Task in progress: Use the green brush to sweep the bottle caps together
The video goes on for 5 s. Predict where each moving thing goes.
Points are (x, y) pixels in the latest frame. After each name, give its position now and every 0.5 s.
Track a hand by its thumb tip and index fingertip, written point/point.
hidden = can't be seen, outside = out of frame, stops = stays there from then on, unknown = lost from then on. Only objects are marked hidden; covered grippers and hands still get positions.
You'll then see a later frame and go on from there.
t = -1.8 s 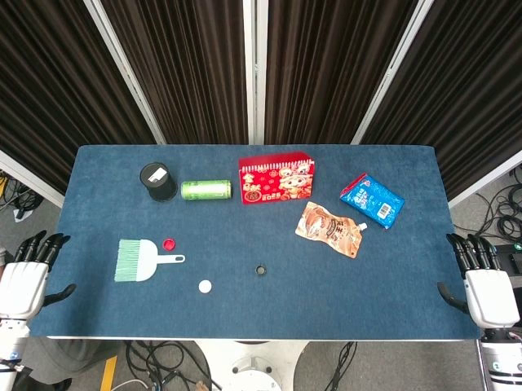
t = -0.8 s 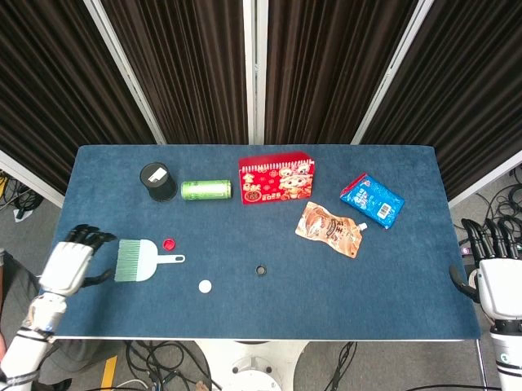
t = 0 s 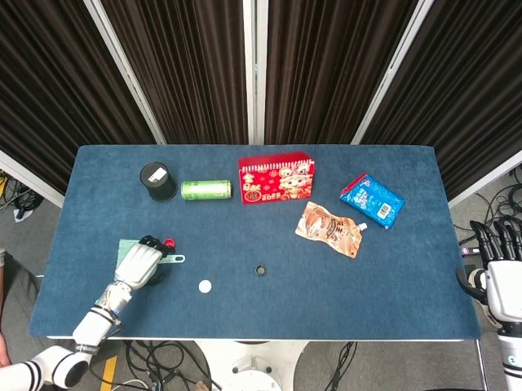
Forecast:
green brush: (142, 260) (142, 260) (142, 260) (142, 260) (142, 260) (143, 261) (142, 261) (142, 262) (142, 262) (145, 260) (144, 245)
left robot hand: (162, 276)/(171, 250) (159, 273)/(167, 247) (159, 273)/(166, 248) (161, 275)/(169, 251) (162, 272)/(170, 248) (164, 278)/(171, 254) (161, 278)/(170, 254) (161, 277)/(172, 254) (162, 275)/(174, 253) (165, 266)/(168, 247) (158, 240)/(156, 225)
right robot hand: (458, 269)/(471, 222) (460, 270)/(474, 222) (462, 271)/(478, 224) (466, 271)/(482, 226) (467, 271)/(485, 226) (467, 271)/(485, 226) (468, 271)/(486, 226) (469, 272)/(487, 227) stops

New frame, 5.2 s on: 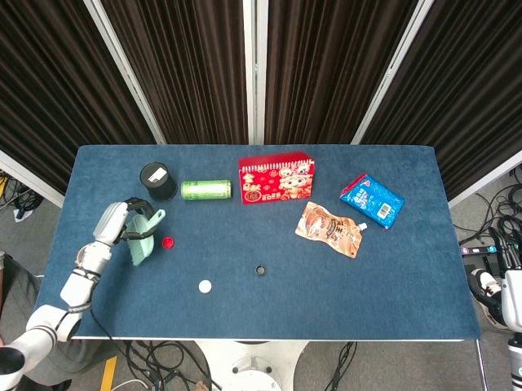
green brush: (143, 236) (169, 240) (211, 252) (223, 246) (236, 251) (247, 264) (215, 254) (198, 269) (211, 273) (230, 266) (248, 259)
red bottle cap: (168, 242) hidden hidden (231, 249) hidden hidden (254, 256) (254, 256) (254, 256) (254, 256) hidden
left robot hand: (155, 229)/(152, 214) (182, 235)/(182, 221) (225, 250)/(227, 235) (235, 241)/(236, 225) (249, 245)/(249, 230) (261, 259)/(263, 243) (227, 249)/(227, 234) (211, 265)/(209, 249) (225, 272)/(223, 256) (245, 265)/(243, 248) (262, 257)/(260, 240)
right robot hand: (471, 276)/(491, 229) (470, 279)/(489, 231) (481, 296)/(497, 233) (489, 300)/(500, 233) (488, 299)/(501, 233) (488, 296)/(501, 233) (473, 274)/(492, 224) (469, 269)/(487, 221) (471, 271)/(490, 223) (477, 278)/(494, 225) (486, 291)/(498, 226)

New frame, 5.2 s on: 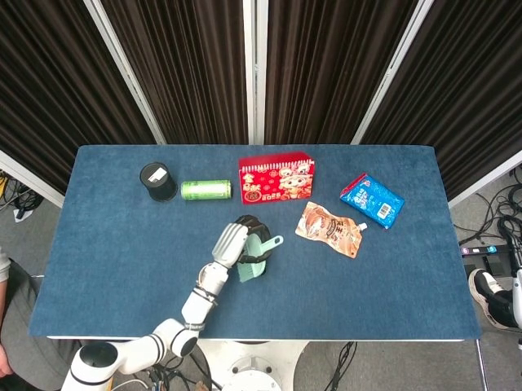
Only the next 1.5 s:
green brush: (254, 256) (258, 250) (207, 245) (186, 245)
left robot hand: (269, 253)/(267, 237) (272, 248)/(270, 231) (222, 248)/(225, 230) (171, 244)/(175, 216)
right robot hand: (490, 296)/(500, 226) (499, 296)/(511, 232) (489, 294)/(503, 230) (476, 283)/(492, 230)

